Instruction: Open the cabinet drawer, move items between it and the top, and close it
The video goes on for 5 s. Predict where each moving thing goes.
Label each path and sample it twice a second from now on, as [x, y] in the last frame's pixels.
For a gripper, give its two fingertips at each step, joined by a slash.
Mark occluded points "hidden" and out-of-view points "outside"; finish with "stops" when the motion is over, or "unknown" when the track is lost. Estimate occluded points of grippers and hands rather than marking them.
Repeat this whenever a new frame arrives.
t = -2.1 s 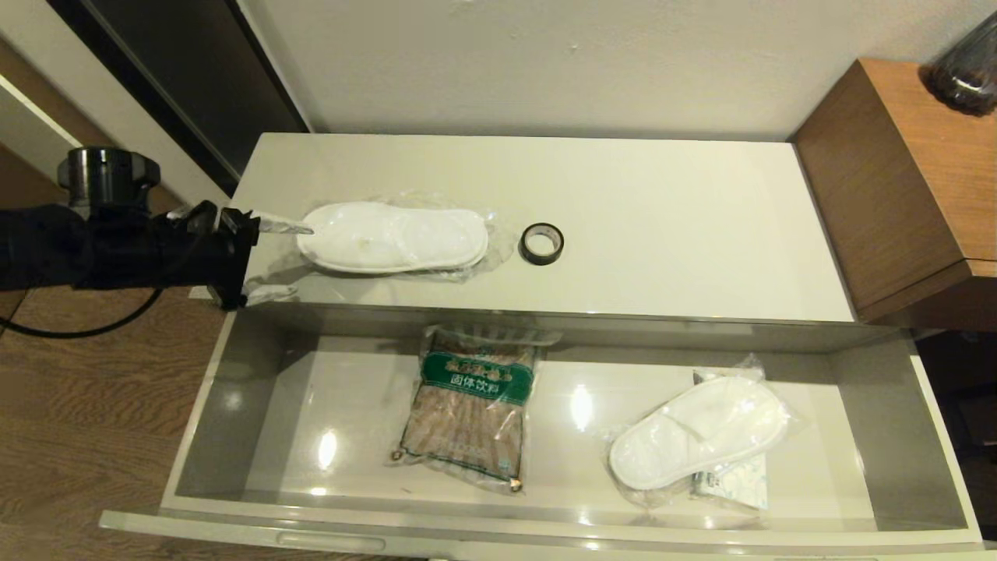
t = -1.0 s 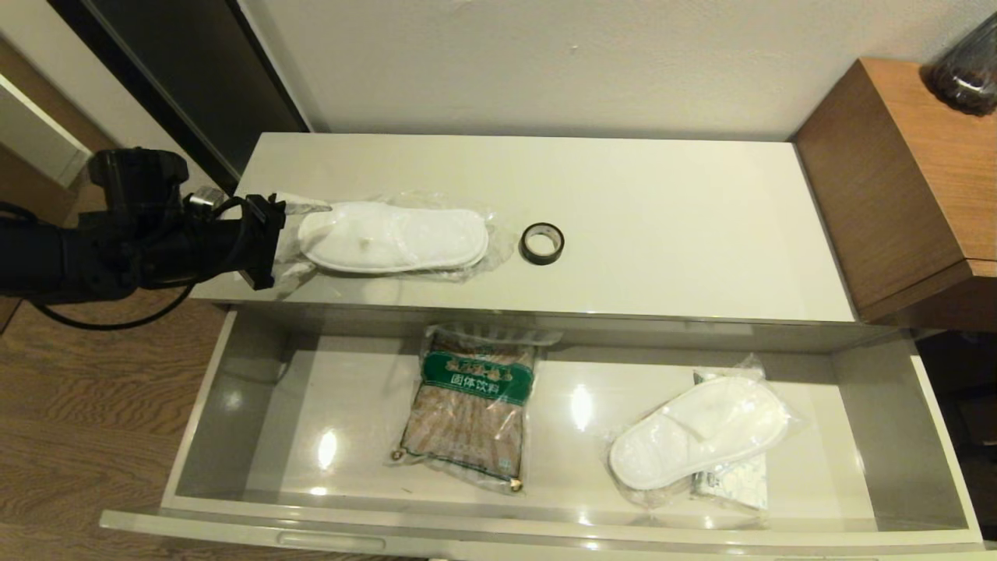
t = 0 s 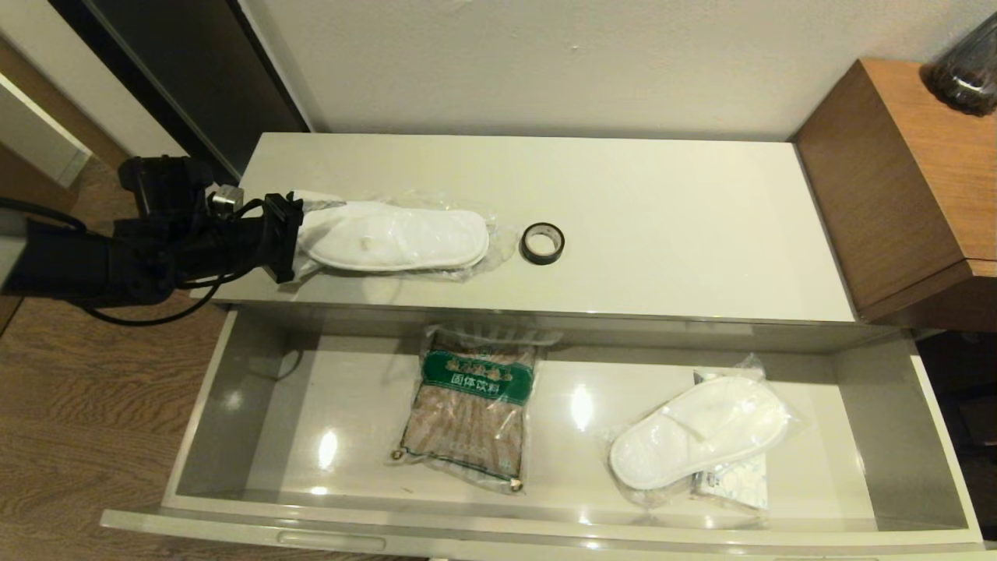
white slippers in plastic wrap: [394, 238] [399, 233] [400, 231] [380, 234] [357, 361] [353, 424] [359, 424] [363, 426] [356, 436] [349, 446] [349, 446]
robot's left gripper: [318, 249]/[332, 193] [327, 241]/[334, 215] [323, 220]/[325, 213] [278, 199]/[280, 189] [214, 341]/[220, 328] [249, 415]/[255, 404] [269, 407]/[274, 398] [275, 418]/[291, 389] [246, 401]/[283, 343] [252, 328]/[322, 283] [352, 321]/[364, 320]

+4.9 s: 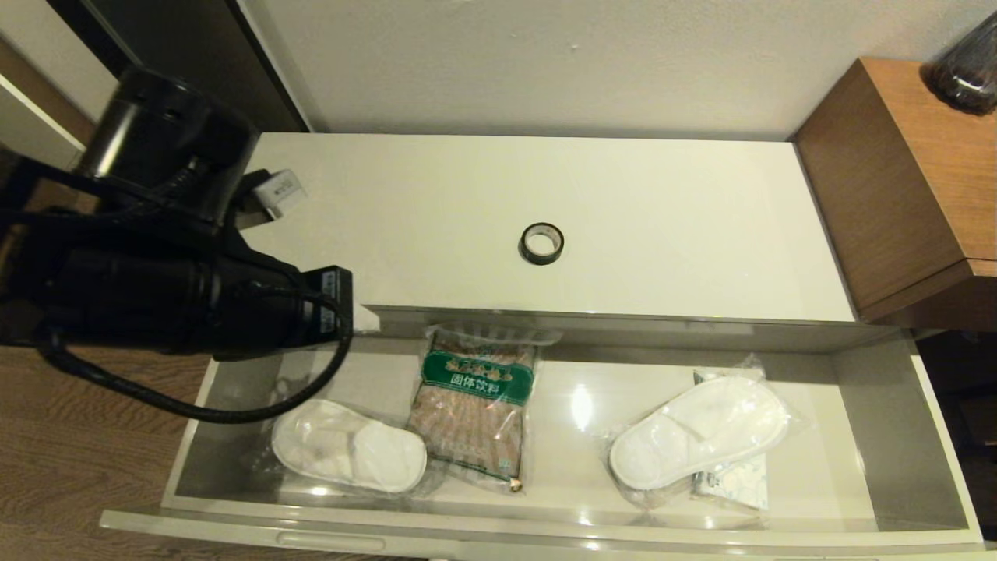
robot's left gripper: [335, 322]/[365, 317] [419, 303]/[442, 303] [448, 270]/[508, 271] [472, 254]/[543, 257] [488, 254]/[560, 262] [517, 234]/[584, 261] [515, 231]/[579, 260] [498, 229]/[561, 254] [498, 229]/[561, 252] [499, 227]/[563, 246] [508, 233]/[556, 248]

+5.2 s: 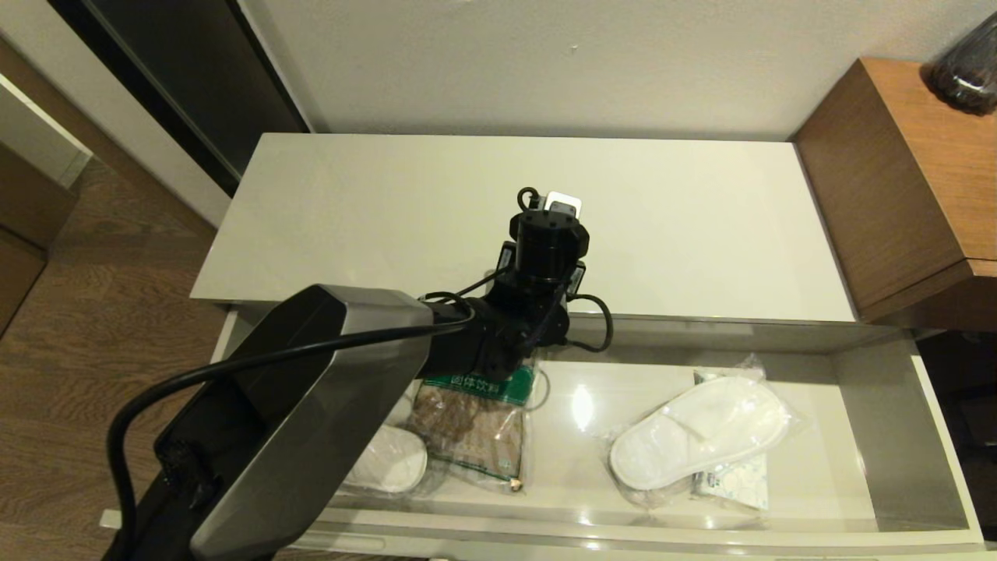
black tape roll: hidden hidden hidden hidden [366, 344] hidden hidden hidden hidden [393, 396] [393, 396]
robot's left gripper: [514, 234]/[552, 246] [514, 234]/[551, 245] [500, 220]/[539, 228] [467, 250]/[508, 259] [345, 311]/[395, 318] [325, 383]/[373, 381] [340, 414]/[385, 411] [351, 385]/[389, 385] [334, 380]/[391, 382] [273, 382]/[355, 384] [200, 532]/[240, 528]

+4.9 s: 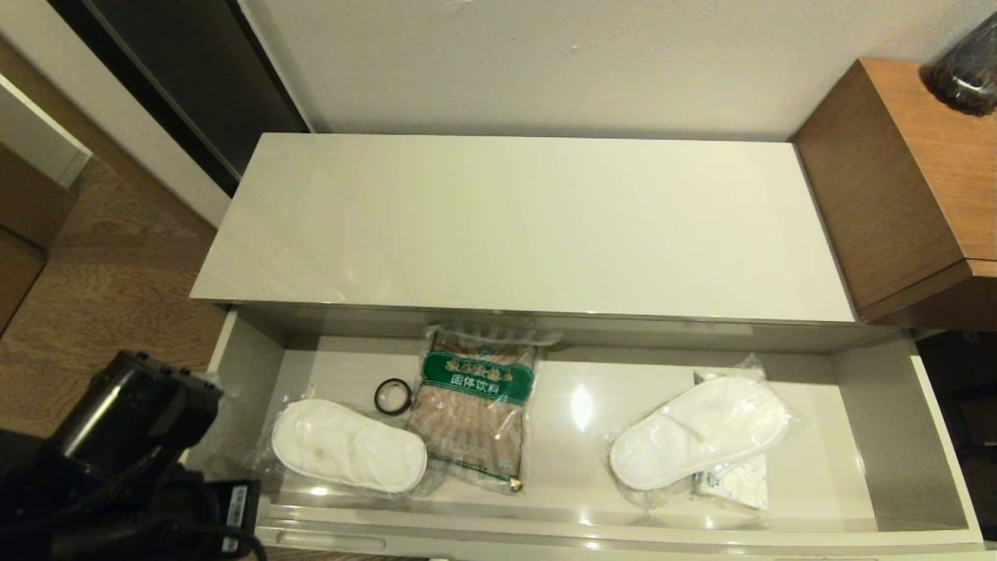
glossy white cabinet drawer: [558, 435] [558, 435] [558, 432] [559, 428] [560, 405] [560, 355] [561, 317] stops
robot's left gripper: [201, 502]/[254, 499] outside outside outside [326, 504]/[329, 503] [343, 377]/[346, 376] [340, 317]/[343, 316] [247, 279]/[251, 278] outside outside outside

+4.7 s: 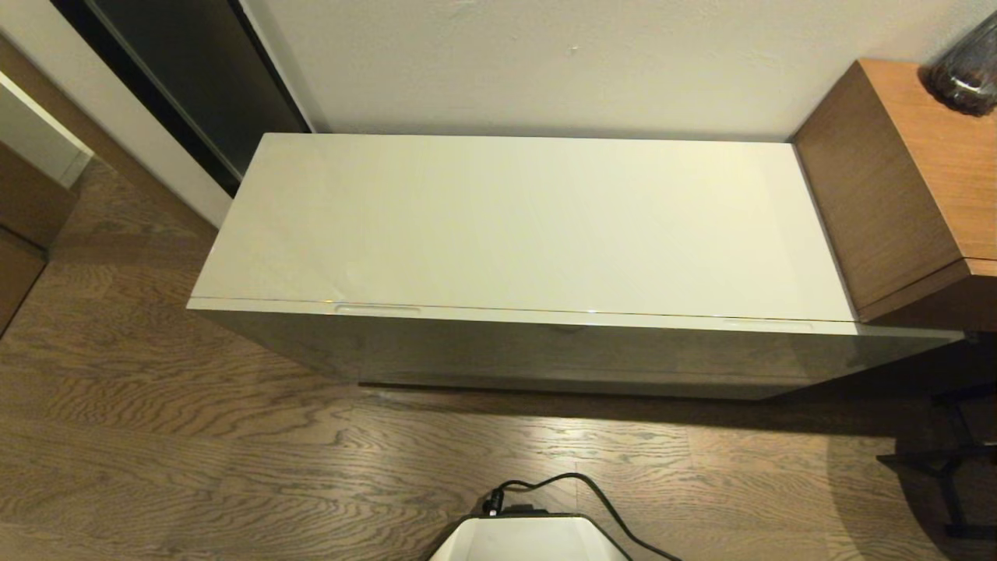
robot's right gripper: outside outside outside outside outside outside outside outside [958, 437]/[961, 437] [784, 358]/[786, 358] [745, 326]/[747, 326]

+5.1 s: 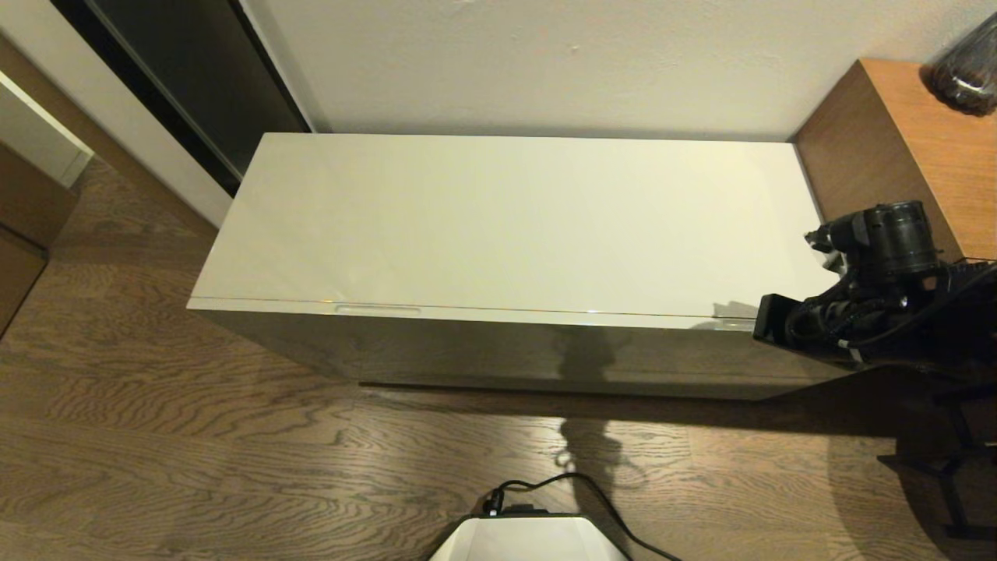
white slippers in plastic wrap: hidden hidden hidden hidden hidden hidden hidden hidden hidden [359, 387] [354, 411]
black tape roll: hidden hidden hidden hidden hidden hidden hidden hidden hidden [402, 347] [398, 368]
glossy white cabinet drawer: [561, 313] [561, 313] [561, 313] [561, 313] [561, 313] [561, 313] [561, 313] [561, 323] [560, 351] [559, 392] [559, 413]
robot's right gripper: [746, 321]/[748, 321] [744, 317]/[745, 317] [737, 318]/[739, 318] [738, 346]/[740, 346] [741, 379]/[743, 379] [740, 314]/[742, 315] [735, 304]/[736, 305] [738, 341]/[740, 342] [759, 419]/[761, 420] [829, 446]/[831, 447] outside

